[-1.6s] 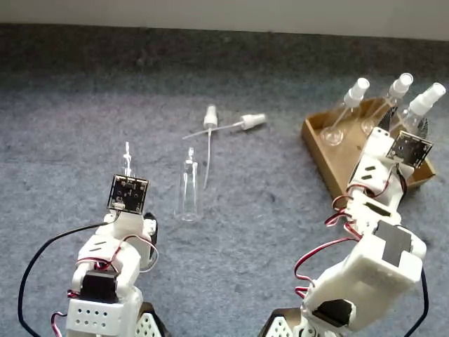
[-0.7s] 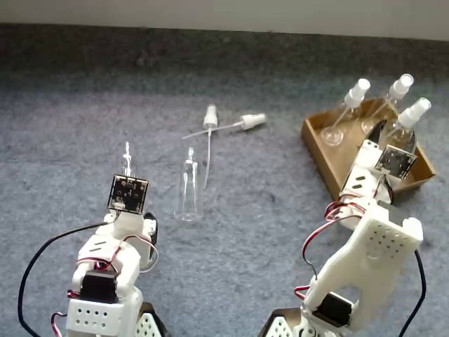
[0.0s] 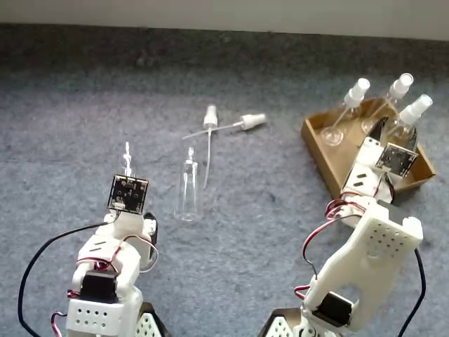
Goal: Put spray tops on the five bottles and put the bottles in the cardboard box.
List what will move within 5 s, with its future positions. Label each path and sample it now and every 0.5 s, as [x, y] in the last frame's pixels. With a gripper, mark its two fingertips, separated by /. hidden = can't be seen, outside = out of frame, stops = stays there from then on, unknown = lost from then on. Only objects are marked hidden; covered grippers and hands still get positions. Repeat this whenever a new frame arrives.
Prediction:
right gripper: [387, 117]/[415, 127] [389, 114]/[418, 125] [390, 112]/[421, 123] [389, 113]/[420, 124] [387, 116]/[420, 128] [384, 119]/[419, 131] [382, 120]/[417, 132] [384, 117]/[419, 130] [389, 113]/[423, 126] [391, 113]/[426, 126] [393, 117]/[430, 131]

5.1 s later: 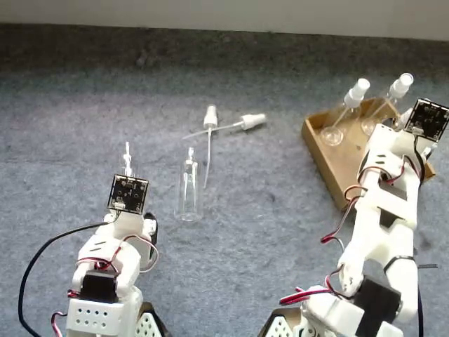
left gripper: [126, 219]/[146, 222] [126, 219]/[146, 222] [126, 219]/[146, 222] [126, 219]/[146, 222] [121, 218]/[140, 220] [117, 218]/[136, 219] [113, 217]/[132, 218] [105, 216]/[124, 216] [98, 216]/[116, 213] stops
right gripper: [394, 118]/[431, 132] [400, 127]/[438, 142] [376, 141]/[410, 150] [345, 153]/[367, 156] [315, 160]/[329, 160] [291, 168]/[309, 166] [270, 173]/[294, 169] [246, 175]/[274, 168] [222, 176]/[255, 167] [194, 181]/[228, 171] [178, 187]/[210, 178]

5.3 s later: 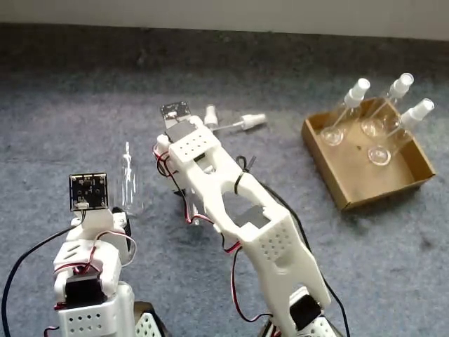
clear open bottle: [195, 191] hidden hidden hidden hidden hidden hidden hidden hidden hidden [293, 234]
right gripper: [180, 194]/[208, 185] [195, 184]/[227, 173] [211, 173]/[245, 161] [228, 180]/[262, 168] [246, 199]/[279, 187] [263, 217]/[295, 206] [271, 225]/[302, 215] [272, 226]/[303, 216] [273, 233]/[305, 222] [276, 241]/[308, 229] [277, 236]/[307, 224]

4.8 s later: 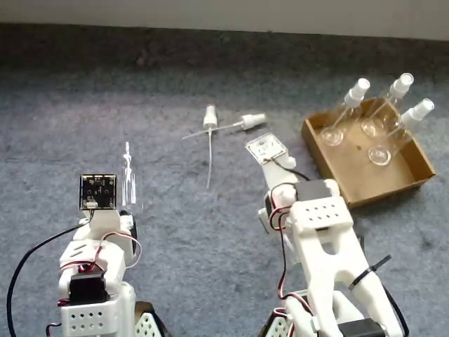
clear open bottle: [295, 234] [290, 234] [285, 228] [284, 222] hidden hidden hidden hidden [293, 199] hidden [293, 201]
left gripper: [105, 216]/[123, 216] [105, 216]/[123, 216] [105, 216]/[123, 216] [105, 216]/[123, 216] [105, 216]/[123, 216] [105, 216]/[123, 216] [105, 216]/[123, 216] [105, 217]/[124, 216] [106, 217]/[125, 216] [106, 217]/[125, 216] [113, 218]/[132, 220]
right gripper: [279, 237]/[310, 225] [274, 235]/[303, 223] [269, 230]/[296, 218] [268, 224]/[295, 213] [267, 220]/[296, 209] [267, 216]/[297, 206] [267, 212]/[298, 204] [268, 205]/[302, 196] [269, 199]/[307, 187] [266, 199]/[302, 189] [269, 197]/[308, 192]

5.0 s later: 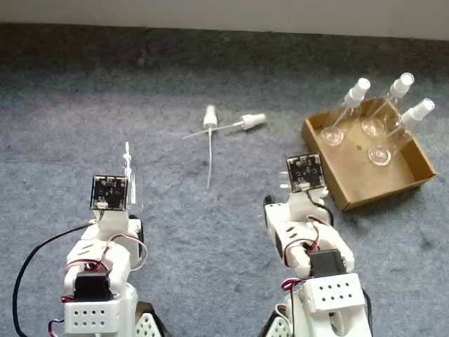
clear open bottle: [293, 201] [293, 209] [307, 202] [319, 192] [326, 189] [329, 185] [308, 190] [305, 182] [300, 178] [295, 178] [292, 178]
left gripper: [113, 218]/[132, 220] [112, 214]/[131, 216] [112, 214]/[131, 216] [112, 214]/[131, 216] [112, 214]/[131, 216] [112, 214]/[131, 215] [112, 211]/[130, 212] [107, 203]/[124, 206] [97, 193]/[115, 196] [97, 180]/[118, 185] [105, 166]/[131, 174]
right gripper: [269, 197]/[308, 192] [269, 206]/[309, 201] [283, 199]/[325, 196] [296, 188]/[340, 188] [304, 183]/[347, 183] [308, 178]/[350, 180] [288, 182]/[327, 182] [285, 173]/[324, 173] [280, 169]/[318, 168] [275, 169]/[312, 167] [271, 169]/[308, 167]

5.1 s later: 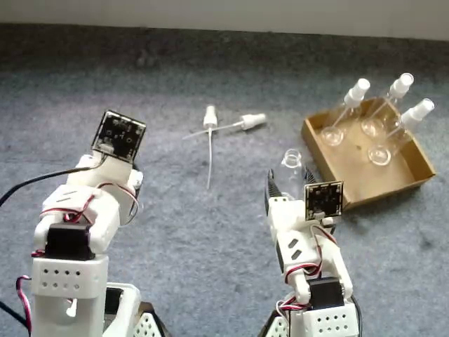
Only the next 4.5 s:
white spray top with tube: [210, 135] [210, 135] [210, 135] [208, 135] [205, 135] [201, 133] [188, 127] [173, 144] [169, 177] [164, 190]
left gripper: [107, 164]/[133, 172] [150, 133]/[177, 152] [185, 111]/[213, 128] [194, 111]/[234, 120] [195, 113]/[224, 119] [194, 113]/[213, 117] [187, 106]/[201, 109] [172, 130]/[187, 135] [168, 169]/[183, 176] [163, 176]/[179, 182]

